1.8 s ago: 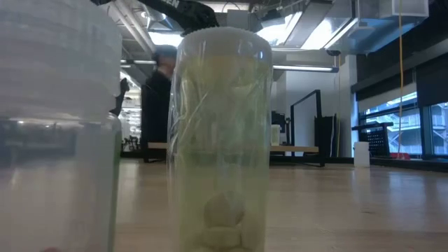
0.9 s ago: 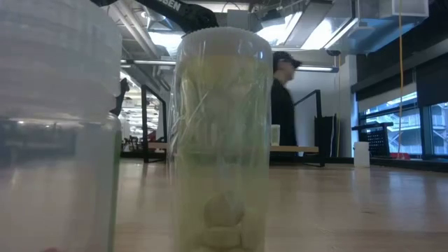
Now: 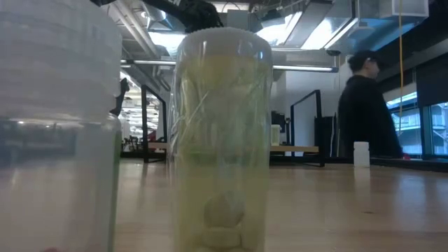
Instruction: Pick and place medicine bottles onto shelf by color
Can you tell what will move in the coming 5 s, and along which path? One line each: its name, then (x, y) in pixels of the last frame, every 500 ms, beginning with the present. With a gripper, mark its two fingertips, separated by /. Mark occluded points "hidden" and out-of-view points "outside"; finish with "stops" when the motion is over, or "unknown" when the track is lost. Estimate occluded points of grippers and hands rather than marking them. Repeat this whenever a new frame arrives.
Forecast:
robot's left gripper: (186, 117)/(185, 121) (186, 99)/(187, 102) (184, 69)/(187, 68) (175, 73)/(175, 73) (184, 105)/(184, 105) (179, 118)/(179, 118) (180, 125)/(180, 125) (179, 128)/(179, 128) (182, 127)/(182, 127) (182, 128)/(182, 128) (177, 131)/(177, 131)

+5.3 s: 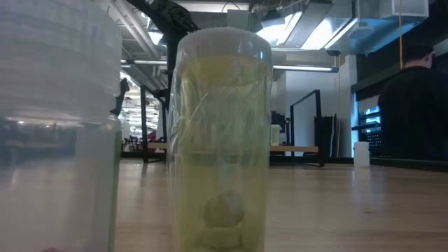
robot's left gripper: (181, 132)/(181, 132) (183, 132)/(183, 132) (189, 120)/(189, 120) (176, 80)/(176, 80) (154, 41)/(154, 41) (135, 28)/(135, 28) (133, 23)/(133, 23) (123, 10)/(123, 10) outside outside outside

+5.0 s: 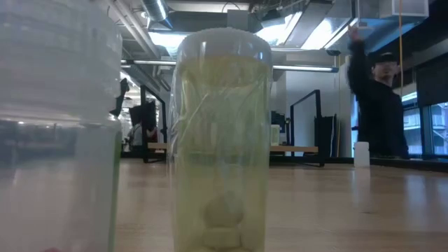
yellow translucent medicine bottle: (221, 148) (221, 148) (221, 148) (221, 148) (221, 148) (221, 148) (221, 148) (226, 150) (238, 155) (221, 67) (226, 31)
robot's right gripper: outside outside outside outside outside/(203, 62) (272, 14)/(183, 72) (238, 193)/(161, 167) (202, 180)/(154, 165) (207, 172)/(185, 167) (198, 43)/(190, 58) (213, 20)/(213, 29)

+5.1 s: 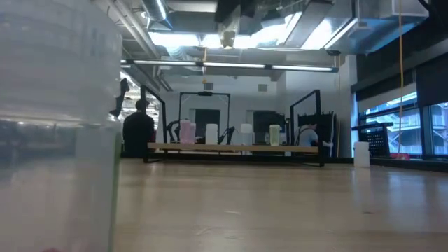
yellow translucent medicine bottle: (228, 27) (256, 37) (277, 40) (286, 49) (276, 85) (271, 102) (270, 106) (270, 109) (272, 110) (279, 120) (276, 123)
robot's right gripper: (220, 23)/(221, 31) (247, 37)/(248, 42) (271, 34)/(271, 37) (273, 50)/(276, 54) (262, 87)/(267, 88) (262, 104)/(269, 104) (263, 109)/(266, 108) (264, 110)/(264, 111) (266, 111)/(266, 112) (275, 122)/(273, 123) (271, 124)/(269, 124)

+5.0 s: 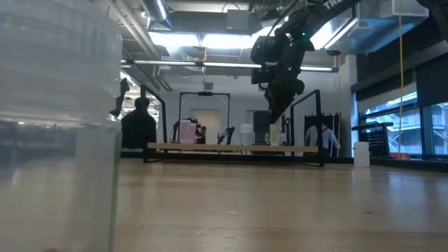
yellow translucent medicine bottle: (276, 123) (276, 127) (277, 127) (278, 131) (280, 134) stops
robot's right gripper: (271, 123)/(269, 124) (273, 128)/(272, 127) (272, 127)/(270, 127) (275, 133)/(273, 133) (276, 133)/(274, 134) (277, 133)/(274, 134) (278, 134)/(275, 134) (279, 134)/(276, 134) (279, 133)/(277, 133) (277, 108)/(275, 109) (273, 54)/(270, 63)

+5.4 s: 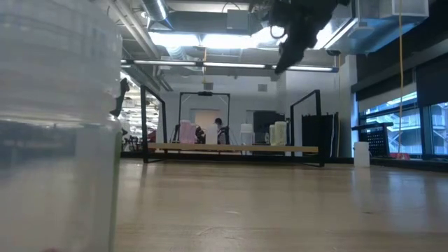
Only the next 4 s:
robot's right gripper: (279, 69)/(276, 76) (280, 113)/(280, 113) (282, 134)/(282, 134) (280, 132)/(280, 132) (281, 138)/(281, 138) (282, 140)/(282, 140) (283, 128)/(283, 128) (270, 44)/(270, 44) outside

